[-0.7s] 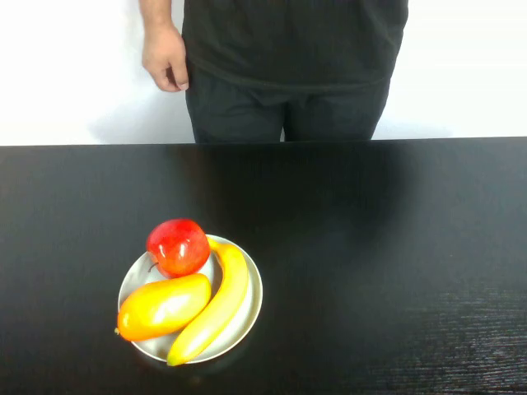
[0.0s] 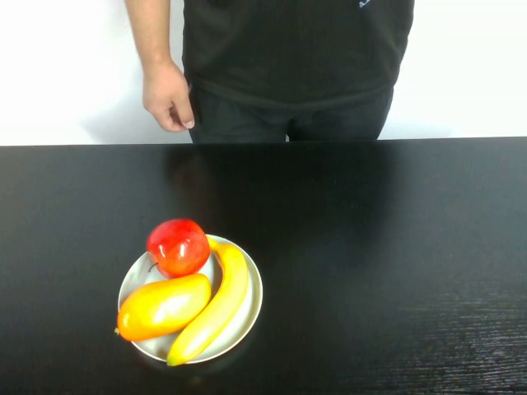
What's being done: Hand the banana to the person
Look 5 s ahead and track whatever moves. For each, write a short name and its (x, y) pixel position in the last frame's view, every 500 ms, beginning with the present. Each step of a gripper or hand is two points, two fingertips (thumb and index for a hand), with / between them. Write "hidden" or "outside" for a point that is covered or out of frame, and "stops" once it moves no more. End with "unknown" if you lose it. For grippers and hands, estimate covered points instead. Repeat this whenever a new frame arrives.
yellow banana: (217, 304) (217, 304) (217, 304) (217, 304) (217, 304) (217, 304) (217, 304) (218, 303) (219, 302) (225, 259) (248, 163)
hand on the left: (189, 126)/(180, 130) (199, 127)/(187, 136) (209, 128)/(196, 140) (222, 125)/(211, 135) (221, 125)/(213, 133) (204, 123)/(195, 129) (188, 121)/(177, 126) (191, 120)/(183, 125) (200, 120)/(194, 126) (207, 121)/(200, 128) outside
hand on the right: outside outside (406, 76)/(405, 83) (411, 78)/(409, 87) (422, 74)/(421, 83) (414, 72)/(413, 80) (406, 69)/(404, 77) (406, 67)/(404, 76) (408, 66)/(406, 75) (417, 59)/(415, 69) (434, 42)/(431, 52)
robot's left gripper: outside outside outside outside (111, 341)/(111, 341) (242, 347)/(244, 348) (236, 324)/(270, 350) (242, 330)/(270, 353) (243, 336)/(266, 357) (243, 304)/(260, 322) (290, 181)/(300, 208)

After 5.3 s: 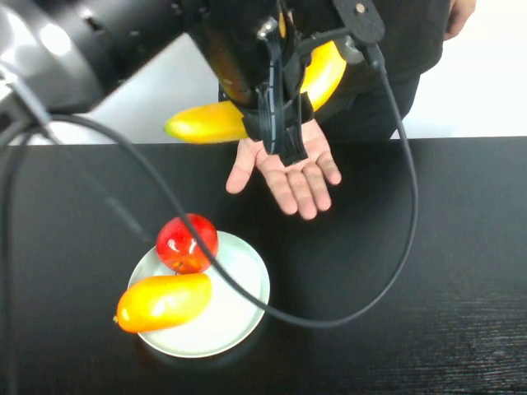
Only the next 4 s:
yellow banana: (265, 102) (265, 119) (265, 136) (260, 147) (255, 149) (248, 144) (244, 140) (243, 146) (242, 146)
hand on the left: (233, 190)/(291, 211) (228, 187)/(286, 207) (222, 184)/(282, 202) (221, 188)/(274, 189) (223, 194)/(273, 163) (216, 189)/(266, 157) (212, 185)/(262, 151) (211, 193)/(260, 160) (211, 192)/(260, 160)
hand on the right: (445, 30)/(444, 39) (442, 34)/(441, 43) (438, 38)/(438, 47) (434, 41)/(433, 51) (431, 40)/(428, 56) (428, 45)/(424, 58) stops
robot's left gripper: (309, 140)/(315, 169) (308, 172)/(311, 197) (307, 153)/(314, 204) (265, 116)/(277, 149) (102, 248)/(102, 248) (88, 308)/(89, 308) (47, 282)/(47, 283) outside outside

